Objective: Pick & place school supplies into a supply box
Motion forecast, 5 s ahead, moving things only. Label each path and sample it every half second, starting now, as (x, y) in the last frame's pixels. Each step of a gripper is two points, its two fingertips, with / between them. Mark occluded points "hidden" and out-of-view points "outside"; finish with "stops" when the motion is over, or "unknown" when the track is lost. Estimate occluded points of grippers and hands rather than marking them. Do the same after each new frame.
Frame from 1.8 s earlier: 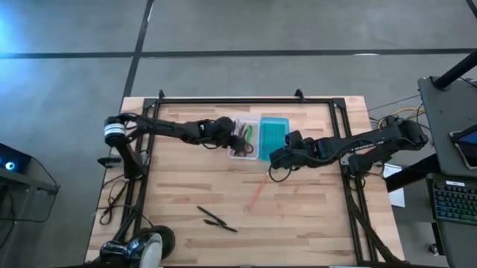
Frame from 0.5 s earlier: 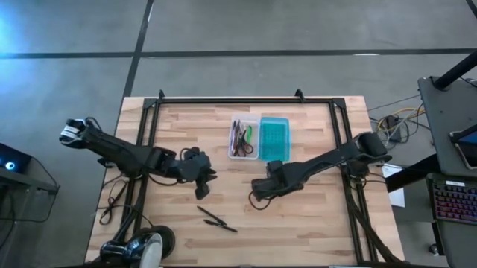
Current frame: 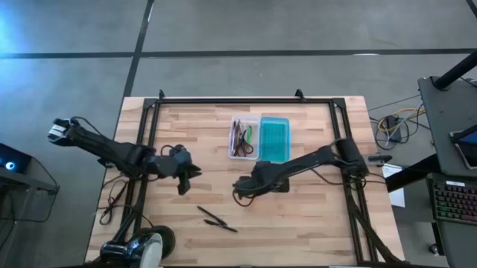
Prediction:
robot's left gripper: (201, 170)/(201, 172) (195, 167)/(196, 170) (195, 167)/(196, 170) (197, 168)/(197, 170) (201, 169)/(202, 171) (202, 165)/(203, 167) (203, 172)/(204, 174) (201, 186)/(201, 189) (194, 207)/(193, 209) (200, 217)/(198, 219) (209, 218)/(208, 221)
robot's right gripper: (256, 186)/(268, 186) (262, 188)/(267, 189) (263, 187)/(263, 187) (253, 162)/(253, 162) (248, 127)/(248, 127) (244, 132)/(244, 132) (238, 134)/(243, 131) (241, 155)/(250, 149) (262, 211)/(271, 206) (267, 222)/(276, 217) (267, 226)/(276, 221)

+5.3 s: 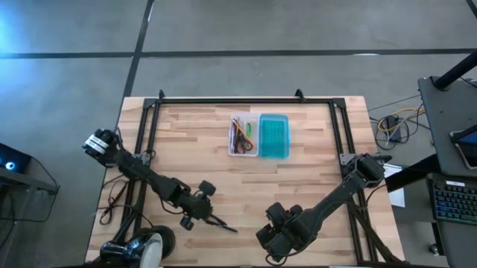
black pen: (212, 215) (211, 217) (211, 216) (212, 214) (216, 210) (242, 160) (250, 132) stops
robot's left gripper: (212, 212)/(210, 214) (210, 213)/(209, 216) (209, 214)/(208, 217) (208, 211)/(206, 213) (211, 208)/(211, 208) (241, 163)/(241, 163) (246, 139)/(246, 139) (243, 135)/(244, 136) (244, 154)/(245, 156) (217, 207)/(215, 211) (219, 225)/(217, 229)
robot's right gripper: (268, 227)/(276, 221) (268, 227)/(277, 221) (268, 226)/(277, 221) (268, 226)/(277, 220) (268, 224)/(277, 219) (277, 207)/(287, 207) (282, 201)/(292, 200) (281, 199)/(292, 198) (281, 197)/(291, 195) (280, 194)/(289, 189) (281, 196)/(290, 191)

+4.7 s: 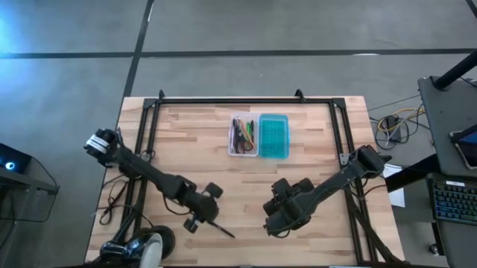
black pen: (220, 228) (220, 228) (231, 197) (243, 167) (247, 150) (247, 142) (247, 136) (247, 136) (247, 136) (247, 136) hidden
robot's left gripper: (217, 216)/(214, 219) (220, 227)/(218, 231) (220, 223)/(220, 224) (239, 194)/(239, 194) (244, 137)/(244, 137) (245, 132)/(247, 133) (232, 130)/(235, 131) (223, 135)/(225, 137) (233, 139)/(235, 141) (249, 132)/(251, 134) (249, 133)/(250, 136)
robot's right gripper: (280, 194)/(289, 189) (281, 197)/(290, 191) (281, 197)/(290, 191) (289, 192)/(299, 189) (290, 192)/(300, 191) (290, 192)/(300, 190) (278, 185)/(288, 182) (278, 169)/(288, 168) (291, 149)/(293, 149) (301, 145)/(301, 145) (300, 149)/(300, 149)

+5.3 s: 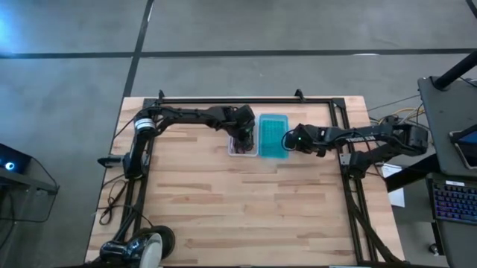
supply box with teal lid: (259, 136) (258, 135) (252, 131) (246, 130) (240, 132) (240, 133) (242, 136) (244, 136) (245, 137) (247, 137) (250, 158)
robot's left gripper: (247, 135)/(248, 137) (242, 137)/(244, 139) (242, 136)/(244, 139) (240, 129)/(241, 131) (213, 127)/(215, 130) (216, 132)/(218, 133) (225, 134)/(227, 134) (228, 138)/(230, 138) (224, 124)/(226, 125) (229, 133)/(231, 134) (233, 159)/(235, 160)
robot's right gripper: (296, 148)/(296, 148) (288, 144)/(288, 144) (276, 133)/(276, 133) (264, 120)/(264, 120) (242, 127)/(242, 127) (233, 136)/(233, 136) (241, 138)/(241, 138) (243, 139)/(243, 139) (258, 124)/(258, 124) (267, 133)/(267, 133) (264, 157)/(264, 157)

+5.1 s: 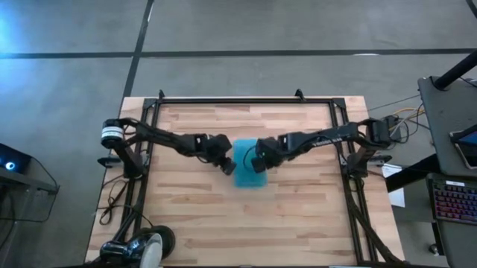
robot's left gripper: (233, 163)/(235, 164) (228, 163)/(230, 164) (219, 152)/(220, 155) (197, 134)/(197, 136) (188, 140)/(187, 143) (187, 149)/(185, 152) (192, 160)/(192, 162) (187, 156)/(186, 158) stops
robot's right gripper: (265, 163)/(265, 163) (276, 165)/(276, 165) (258, 148)/(258, 148) (282, 119)/(282, 119) (295, 126)/(295, 126) (294, 141)/(294, 141) (294, 156)/(294, 156) (300, 149)/(300, 149) (303, 157)/(303, 157) stops

